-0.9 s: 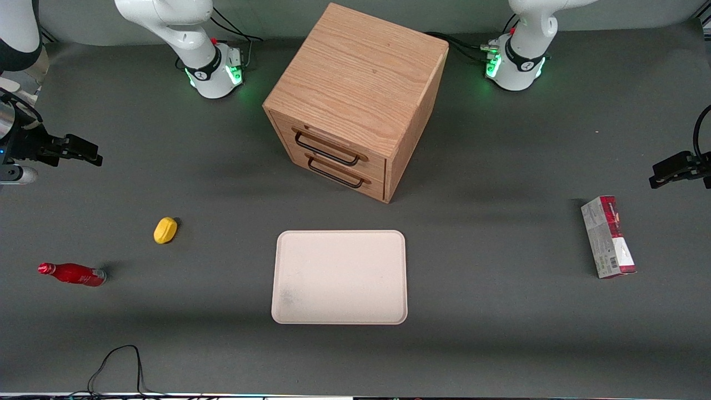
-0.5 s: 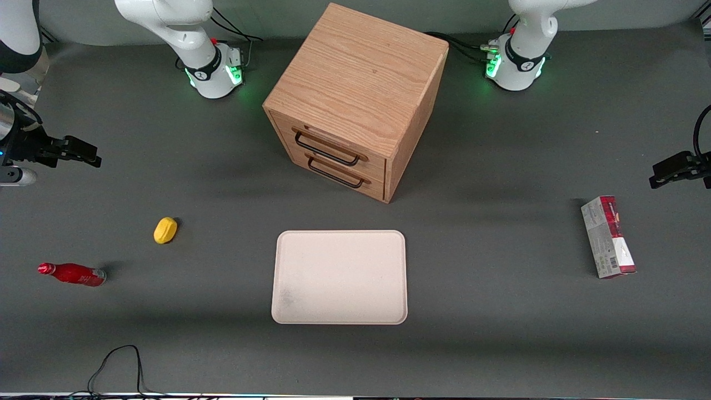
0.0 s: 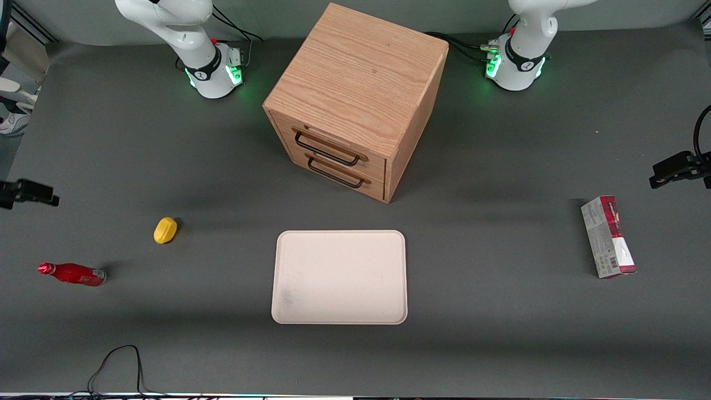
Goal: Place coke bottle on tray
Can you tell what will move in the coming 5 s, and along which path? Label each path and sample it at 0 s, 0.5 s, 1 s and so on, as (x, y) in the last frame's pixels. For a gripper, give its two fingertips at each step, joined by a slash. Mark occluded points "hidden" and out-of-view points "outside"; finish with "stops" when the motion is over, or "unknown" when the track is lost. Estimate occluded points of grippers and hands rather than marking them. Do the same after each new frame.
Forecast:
red coke bottle: (74, 273) (74, 273) (74, 273) (74, 273) (74, 273) (74, 273) (72, 277) (68, 257) (144, 239) (211, 243) (267, 250)
gripper: (17, 203)/(59, 200) (8, 252)/(48, 246) (16, 267)/(53, 261) (24, 274)/(57, 268) (36, 276)/(64, 271) (47, 274)/(65, 271) (49, 276)/(60, 274) (32, 258)/(46, 256) (113, 236)/(126, 234) (207, 226)/(220, 226) (257, 245)/(269, 245)

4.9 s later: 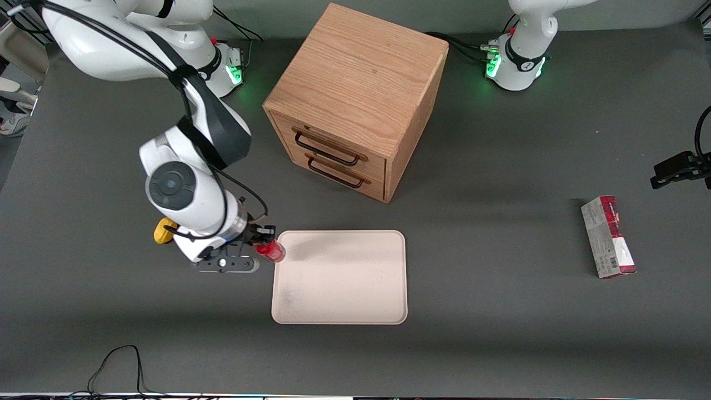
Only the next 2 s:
red coke bottle: (265, 248) (277, 261) (282, 267) stops
gripper: (253, 242)/(265, 242) (267, 255)/(278, 254) (270, 263)/(282, 263) (256, 267)/(289, 267) (198, 251)/(236, 251)

